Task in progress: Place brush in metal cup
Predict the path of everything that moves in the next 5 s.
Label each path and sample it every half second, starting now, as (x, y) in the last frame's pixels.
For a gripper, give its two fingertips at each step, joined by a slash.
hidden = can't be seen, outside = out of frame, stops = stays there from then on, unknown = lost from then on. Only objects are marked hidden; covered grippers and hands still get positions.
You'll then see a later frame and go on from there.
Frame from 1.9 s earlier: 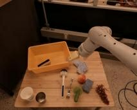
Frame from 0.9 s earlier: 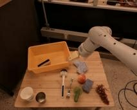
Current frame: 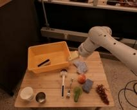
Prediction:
robot's right gripper: (83, 59)/(69, 61) (83, 59)/(69, 61) (78, 63)/(65, 66) (74, 67)/(61, 70) (68, 68)/(56, 72) (68, 70)/(56, 73) (64, 73)/(58, 74) (60, 71)/(60, 71) (62, 68)/(58, 70) (67, 70)/(55, 73) (67, 71)/(54, 75)

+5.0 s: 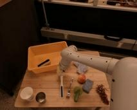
white dish brush with black bristles: (62, 83) (62, 83) (62, 83) (62, 85) (61, 84) (63, 80) (62, 78) (61, 77) (63, 77) (63, 75) (60, 68)
robot's right gripper: (67, 71)/(54, 75) (66, 72)/(53, 75) (65, 73)/(55, 76) (61, 74)/(58, 75) (58, 72)/(57, 72) (58, 67)/(58, 68) (58, 67)/(57, 67) (56, 68)/(55, 69) (57, 71)/(57, 72) (57, 69)/(57, 70) (53, 66)/(54, 67)

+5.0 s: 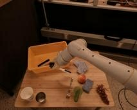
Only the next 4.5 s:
white dish brush with black bristles: (60, 68) (59, 71) (56, 75) (53, 80) (52, 83) (51, 87) (52, 88) (53, 89) stops
robot's right gripper: (53, 66)/(54, 67) (53, 70)/(54, 71) (49, 76)/(50, 77) (47, 80)/(47, 81) (44, 85)/(45, 86) (44, 89)/(44, 90) (45, 90)/(45, 91) (45, 92)/(46, 93) (43, 90)/(47, 96) (40, 87)/(50, 100)

